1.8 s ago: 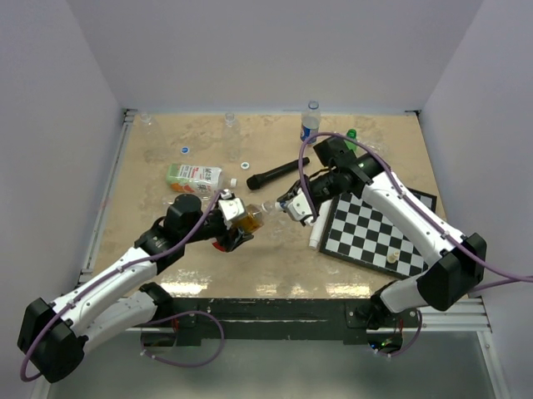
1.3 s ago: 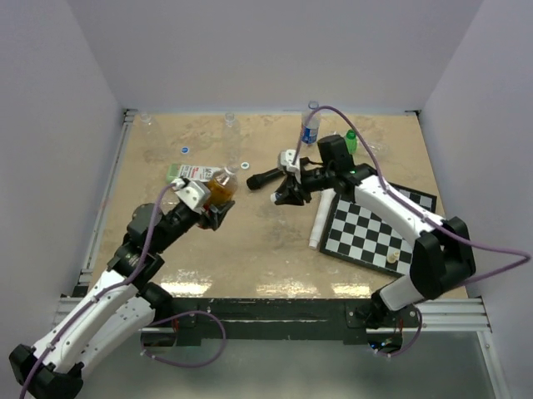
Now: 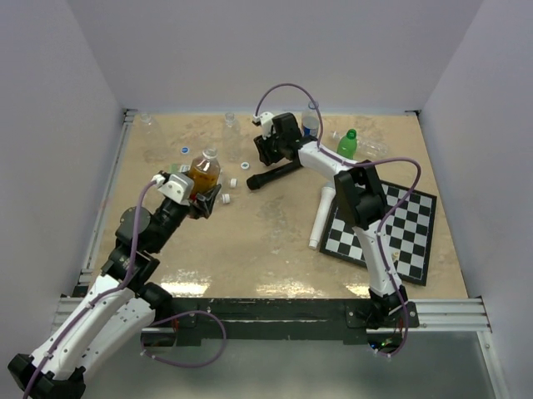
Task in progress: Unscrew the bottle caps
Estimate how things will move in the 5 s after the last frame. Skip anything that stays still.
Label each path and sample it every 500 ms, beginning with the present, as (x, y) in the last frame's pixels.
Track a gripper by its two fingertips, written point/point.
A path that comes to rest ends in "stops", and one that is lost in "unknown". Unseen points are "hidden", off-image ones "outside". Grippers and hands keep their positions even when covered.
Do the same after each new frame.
amber tea bottle: (202, 177) (202, 181) (217, 189) (238, 190) (237, 186) (238, 186) (239, 185) (239, 184) (239, 183) (241, 179) (243, 175)
robot's left gripper: (197, 170)/(220, 183) (200, 174)/(221, 188) (217, 176)/(235, 191) (240, 177)/(255, 193) (240, 173)/(255, 188) (240, 173)/(255, 188) (240, 173)/(256, 188) (240, 172)/(256, 186) (241, 171)/(257, 185) (243, 169)/(258, 181) (244, 165)/(260, 174)
robot's right gripper: (262, 160)/(270, 154) (265, 158)/(273, 150) (272, 220)/(268, 191) (268, 220)/(264, 192) (265, 220)/(261, 194) (264, 221)/(260, 194) (263, 223)/(257, 198) (262, 222)/(257, 197) (261, 221)/(256, 196) (260, 219)/(255, 195) (250, 208)/(253, 190)

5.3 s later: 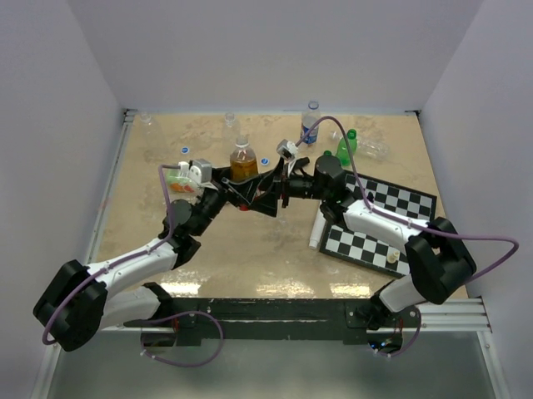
amber tea bottle: (244, 174) (246, 175) (248, 180) (249, 188) (248, 189) (239, 185) (226, 177) (205, 146) (199, 132) (202, 133) (202, 136)
robot's left gripper: (246, 165)/(262, 174) (252, 167)/(266, 177) (237, 165)/(259, 179) (232, 146)/(252, 159) (242, 155)/(252, 162) (244, 157)/(251, 162) (215, 145)/(225, 150) (190, 120)/(201, 122) (185, 99)/(195, 100) (192, 104)/(201, 105) (195, 113)/(204, 114)
robot's right gripper: (246, 205)/(252, 187) (245, 205)/(248, 192) (246, 208)/(248, 195) (249, 211)/(251, 197) (249, 214)/(250, 199) (249, 216)/(250, 201) (253, 215)/(256, 190) (260, 208)/(263, 181) stops

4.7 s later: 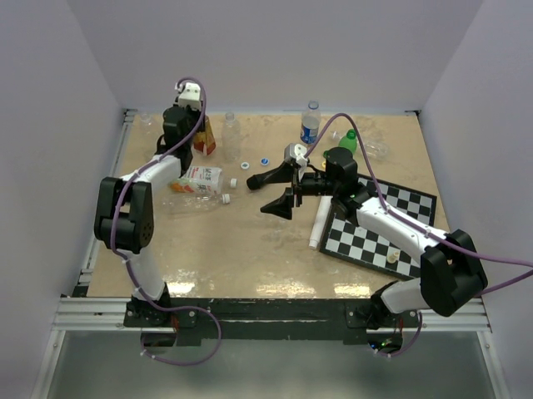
robot's left gripper: (194, 107)/(203, 109) (195, 116)/(204, 117) (190, 113)/(208, 116) (175, 101)/(206, 104) (175, 154)/(204, 159) (177, 173)/(205, 181) (178, 176)/(206, 184) (177, 179)/(205, 187) (177, 180)/(205, 188) (178, 181)/(205, 189) (179, 186)/(207, 196)
robot's right gripper: (261, 209)/(264, 181) (261, 208)/(264, 181) (261, 208)/(264, 181) (267, 217)/(265, 186) (272, 226)/(267, 194) (274, 228)/(268, 196) (274, 228)/(269, 196) stops

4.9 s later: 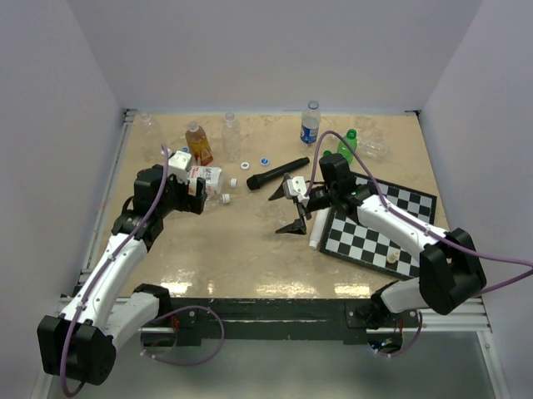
clear bottle with white cap: (196, 201) (196, 201) (196, 201) (196, 201) (199, 205) (209, 219) (215, 226) (217, 224) (223, 217) (229, 211) (232, 209)
robot's left gripper: (178, 186)/(206, 195) (183, 190)/(210, 204) (190, 192)/(209, 211) (190, 192)/(207, 211) (198, 200)/(211, 215) (213, 213)/(226, 232) (210, 218)/(224, 239) (217, 217)/(225, 231) (233, 204)/(242, 220) (236, 203)/(245, 219) (238, 204)/(247, 220)
robot's right gripper: (276, 231)/(269, 200) (276, 232)/(269, 202) (276, 232)/(268, 201) (276, 233)/(269, 203) (276, 233)/(268, 202) (277, 234)/(268, 203) (277, 233)/(268, 203) (281, 230)/(273, 200) (286, 201)/(285, 170) (288, 214)/(288, 189) (284, 215)/(284, 194)

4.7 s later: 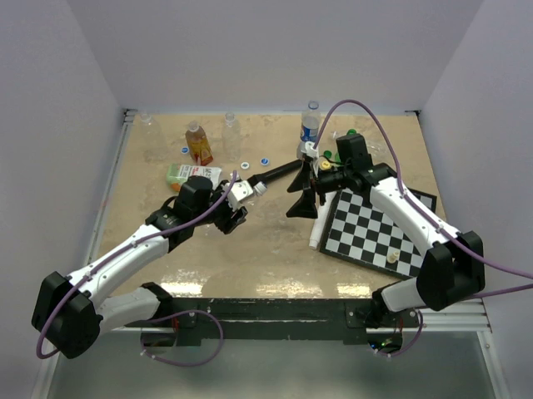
clear bottle with white cap: (232, 209) (233, 209) (234, 210) (237, 212) (239, 215) (241, 217) (243, 220) stops
robot's left gripper: (236, 203)/(245, 219) (239, 205)/(248, 220) (239, 205)/(248, 221) (242, 207)/(250, 223) (245, 210)/(252, 226) (246, 211)/(254, 227) (250, 213)/(256, 230) (255, 221)/(259, 238) (254, 220)/(259, 238) stops
robot's right gripper: (287, 214)/(287, 191) (285, 216)/(284, 195) (282, 211)/(284, 191) (272, 210)/(276, 195) (270, 203)/(273, 195) (271, 200)/(272, 197) (278, 207)/(277, 200) (286, 214)/(282, 206) (292, 220)/(286, 198) (307, 220)/(307, 186) (295, 221)/(295, 195)

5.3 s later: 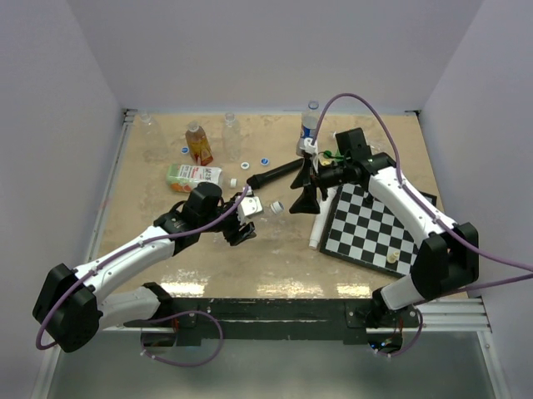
robot's right gripper: (290, 211)/(291, 188) (284, 212)/(286, 193) (277, 211)/(277, 199) (277, 207)/(277, 204) (281, 210)/(279, 204) (282, 209)/(281, 203) (282, 211)/(280, 201) (291, 213)/(290, 189) (280, 214)/(282, 198) (278, 212)/(278, 203) (281, 213)/(279, 208)

